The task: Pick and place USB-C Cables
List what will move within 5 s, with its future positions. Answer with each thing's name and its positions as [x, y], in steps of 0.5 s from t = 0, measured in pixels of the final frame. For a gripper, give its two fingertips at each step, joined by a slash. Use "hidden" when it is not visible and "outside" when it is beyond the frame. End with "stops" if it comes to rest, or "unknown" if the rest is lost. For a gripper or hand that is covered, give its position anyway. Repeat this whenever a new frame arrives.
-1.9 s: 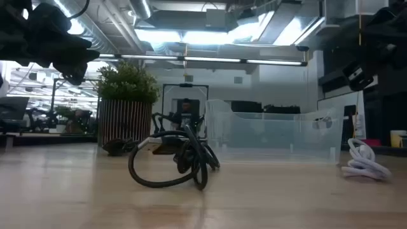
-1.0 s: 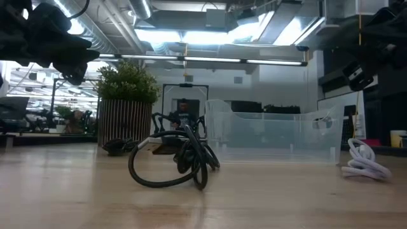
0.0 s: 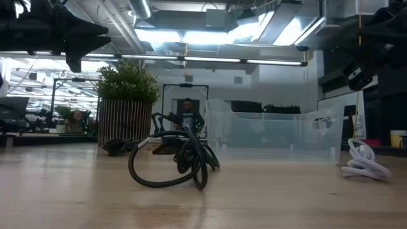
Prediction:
robot's left gripper: [111, 40]/[109, 32] outside [140, 15]/[139, 9] [128, 69]/[132, 65] [110, 120]/[116, 120] [119, 127]/[126, 126] [122, 124]/[131, 122] [111, 146]/[121, 146] [107, 147]/[117, 147] [106, 147]/[116, 147] [94, 156]/[102, 159]
robot's right gripper: [357, 33]/[343, 47] outside/[340, 2] outside/[338, 12] [348, 10]/[335, 24] [347, 11]/[335, 25] [345, 13]/[333, 27] [345, 15]/[333, 29] [345, 17]/[333, 31] [344, 20]/[333, 33] stops

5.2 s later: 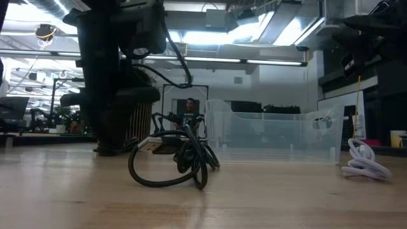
thin black bundled cable: [116, 147] [146, 113] [251, 63] [263, 110] [250, 147] stops
robot's left gripper: [95, 158]/[102, 160] [140, 110]/[140, 110] [247, 68]/[247, 68] [248, 102]/[249, 103] [177, 72]/[179, 70] [72, 60]/[76, 62] outside outside outside outside outside
robot's right gripper: [344, 23]/[332, 36] [344, 22]/[332, 36] outside outside outside outside outside stops

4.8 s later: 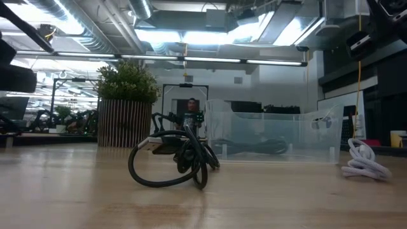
robot's left gripper: outside outside outside outside [103, 89]/[103, 88] [246, 58]/[246, 58] [258, 119]/[259, 118] [254, 107]/[259, 104] [161, 92]/[161, 89] [123, 80]/[121, 78] [116, 73]/[113, 72]

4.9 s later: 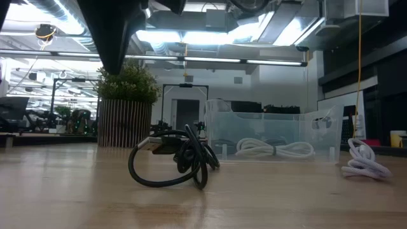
robot's left gripper: [116, 74]/[113, 73] [130, 70]/[128, 70] [147, 66]/[148, 67] [149, 65]/[150, 66] [153, 64]/[154, 66] [154, 64]/[156, 65] [156, 64]/[157, 65] [158, 64]/[159, 65] [160, 64]/[162, 65] [161, 63]/[163, 64] [145, 50]/[147, 51]
robot's right gripper: outside outside outside outside outside outside outside outside outside outside [321, 79]/[321, 79]

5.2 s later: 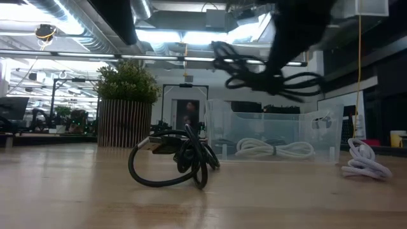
white bundled cable: [275, 149] [277, 151] [277, 151] [277, 151] [277, 151] [279, 151] [282, 151] [284, 151] stops
large black bundled cable: [266, 75] [268, 131] [269, 131] [269, 131] [269, 131] [271, 131] [274, 131] [277, 131] stops
pale lavender bundled cable: [366, 161] [366, 161] [366, 161] [364, 162] [363, 163] [338, 144] [308, 120] [278, 96] hidden hidden hidden
clear plastic bin: [275, 134] [277, 134] [277, 134] [277, 134] [277, 134] [279, 134] [282, 135] stops
robot's left gripper: [134, 44]/[135, 44] [121, 36]/[121, 35] [123, 35]/[123, 34] [130, 32]/[131, 32] [136, 30]/[138, 29] [145, 35]/[147, 34] [146, 36]/[149, 36] [146, 36]/[149, 35] [158, 34]/[163, 31] [196, 113]/[209, 110] [195, 119]/[209, 115]
robot's right gripper: [265, 74]/[266, 75] [267, 100]/[273, 101] [355, 27]/[328, 49] outside/[354, 105] [378, 178]/[335, 162] [399, 186]/[368, 180] [314, 107]/[311, 107] [265, 101]/[263, 100] [288, 105]/[284, 104] [381, 69]/[375, 66] outside

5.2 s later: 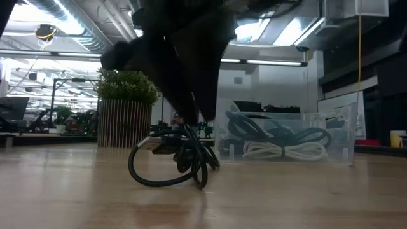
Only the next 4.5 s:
black looped cable with silver plug: [174, 157] [183, 166] [199, 84] [231, 54] [264, 96] [260, 130] stops
robot's left gripper: [193, 122]/[206, 119] [182, 198]/[197, 199] [159, 117]/[161, 116] [270, 55]/[271, 55] [259, 93]/[259, 93] [254, 91]/[256, 91] [147, 83]/[145, 82] [144, 46]/[140, 47] [147, 49]/[148, 51] [134, 28]/[136, 25]
robot's right gripper: outside/[406, 53] outside/[406, 53] outside/[400, 52] outside outside outside outside [333, 10]/[335, 13] [285, 42]/[291, 37] [287, 66]/[292, 65]

